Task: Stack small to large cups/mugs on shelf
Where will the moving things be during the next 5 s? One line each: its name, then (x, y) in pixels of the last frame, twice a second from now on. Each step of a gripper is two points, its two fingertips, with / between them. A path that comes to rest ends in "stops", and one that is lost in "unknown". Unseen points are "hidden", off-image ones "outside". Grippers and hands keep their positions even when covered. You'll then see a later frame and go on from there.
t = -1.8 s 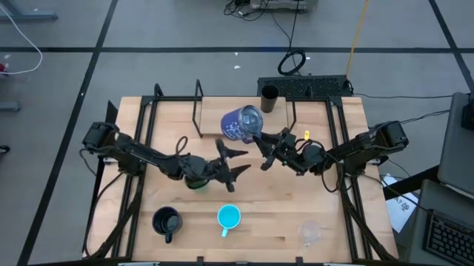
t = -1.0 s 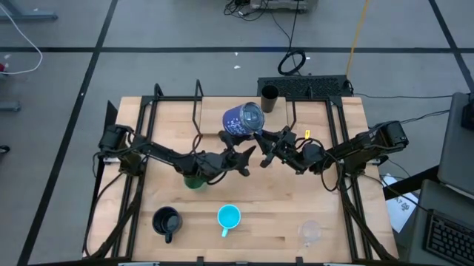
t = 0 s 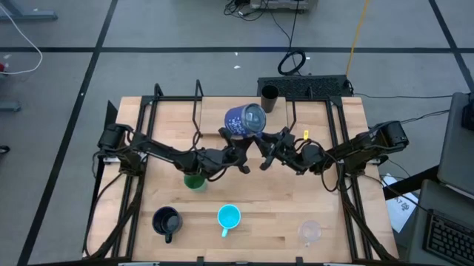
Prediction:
purple lidded mug: (245, 121) (249, 122) (254, 128) (253, 130) (249, 128) (247, 124) (252, 110) (257, 96) (257, 95) (262, 104) (264, 104)
robot's left gripper: (254, 138)/(254, 138) (254, 144)/(254, 144) (254, 152)/(254, 152) (246, 153)/(246, 153) (240, 151)/(239, 151) (243, 146)/(243, 146) (250, 133)/(250, 133) (262, 118)/(262, 118) (251, 119)/(250, 119) (257, 137)/(257, 138) (268, 124)/(268, 124)
robot's right gripper: (252, 136)/(255, 132) (255, 142)/(259, 133) (262, 150)/(266, 140) (262, 156)/(266, 145) (262, 157)/(266, 145) (257, 160)/(261, 148) (261, 161)/(264, 149) (270, 169)/(274, 157) (277, 165)/(282, 153) (267, 150)/(273, 140) (265, 136)/(272, 128)

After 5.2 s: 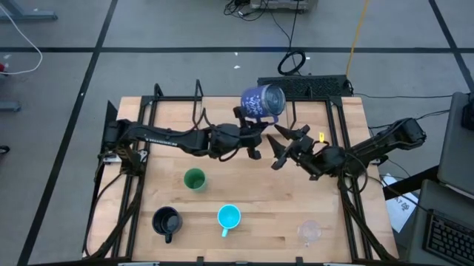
purple lidded mug: (263, 102) (263, 104) (266, 108) (266, 108) (265, 108) (264, 107) (264, 107) (272, 108) (286, 109) (281, 113) (261, 129)
robot's left gripper: (268, 122)/(268, 122) (269, 124)/(269, 124) (270, 126)/(270, 126) (270, 127)/(270, 127) (268, 126)/(268, 126) (268, 125)/(268, 126) (269, 126)/(269, 126) (270, 128)/(271, 130) (270, 132)/(271, 134) (258, 136)/(258, 139) (235, 141)/(234, 145)
robot's right gripper: (267, 133)/(274, 125) (270, 130)/(277, 122) (271, 130)/(277, 123) (272, 128)/(276, 123) (272, 125)/(276, 120) (271, 123)/(275, 119) (270, 122)/(274, 117) (271, 119)/(274, 116) (269, 120)/(269, 120) (264, 126)/(265, 126) (253, 148)/(253, 148)

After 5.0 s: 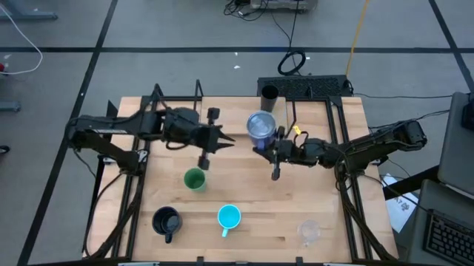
purple lidded mug: (261, 129) (258, 148) (258, 171) (257, 167) (255, 163) (243, 148) (229, 133) (230, 125) (235, 119) (238, 114) (237, 110)
robot's left gripper: (235, 141)/(234, 145) (241, 149)/(235, 162) (247, 165)/(239, 177) (248, 168)/(240, 182) (242, 154)/(237, 174) (214, 141)/(215, 157) (206, 141)/(207, 157) (203, 141)/(204, 158) (203, 138)/(204, 155) stops
robot's right gripper: (253, 148)/(253, 148) (253, 166)/(253, 166) (260, 191)/(260, 191) (267, 200)/(266, 200) (261, 190)/(261, 189) (239, 165)/(239, 165) (217, 148)/(217, 148) (217, 141)/(217, 141) (223, 127)/(223, 127) (220, 123)/(220, 123) (222, 116)/(222, 116)

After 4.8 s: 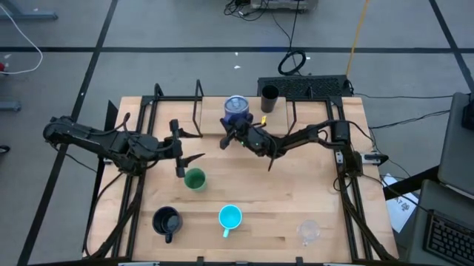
robot's right gripper: (221, 117)/(221, 117) (224, 113)/(224, 113) (219, 113)/(219, 113) (223, 108)/(223, 108) (223, 109)/(224, 109) (223, 111)/(225, 109) (220, 116)/(228, 111) (221, 119)/(228, 114) (223, 120)/(231, 115) (226, 129)/(234, 123) (230, 123)/(233, 120)

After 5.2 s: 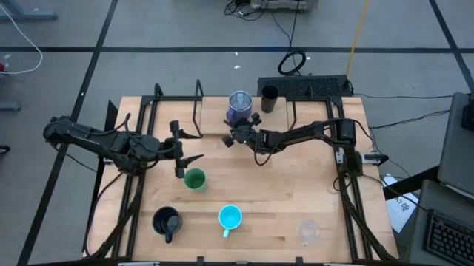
robot's left gripper: (203, 138)/(204, 154) (203, 138)/(204, 154) (203, 138)/(204, 154) (203, 138)/(204, 154) (203, 138)/(204, 154) (203, 138)/(204, 155) (202, 139)/(204, 155) (201, 139)/(203, 155) (199, 145)/(200, 161) (196, 155)/(196, 171) (193, 173)/(191, 189)
robot's right gripper: (231, 119)/(233, 118) (233, 113)/(235, 112) (235, 109)/(237, 108) (236, 107)/(238, 106) (236, 106)/(238, 105) (235, 110)/(237, 108) (251, 125)/(253, 124) (270, 148)/(272, 146) (269, 169)/(270, 167) (268, 174)/(268, 172) (266, 184)/(266, 182)

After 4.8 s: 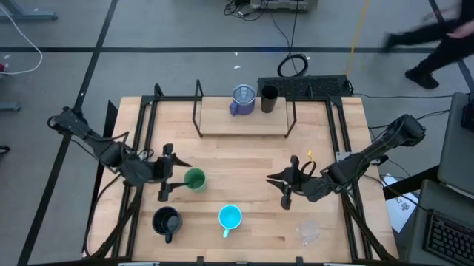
turquoise mug: (230, 218) (230, 218) (230, 218) (230, 218) (230, 218) (230, 218) (230, 218) (230, 218) (230, 219) (230, 216) (230, 194)
robot's left gripper: (193, 167)/(191, 183) (199, 178)/(196, 195) (206, 191)/(200, 207) (212, 216)/(200, 227) (217, 218)/(204, 228) (221, 219)/(209, 229) (226, 220)/(216, 226) (223, 220)/(219, 222) (221, 223)/(221, 223) (220, 220)/(220, 220) (220, 197)/(220, 198)
robot's right gripper: (266, 179)/(267, 177) (266, 189)/(266, 186) stops

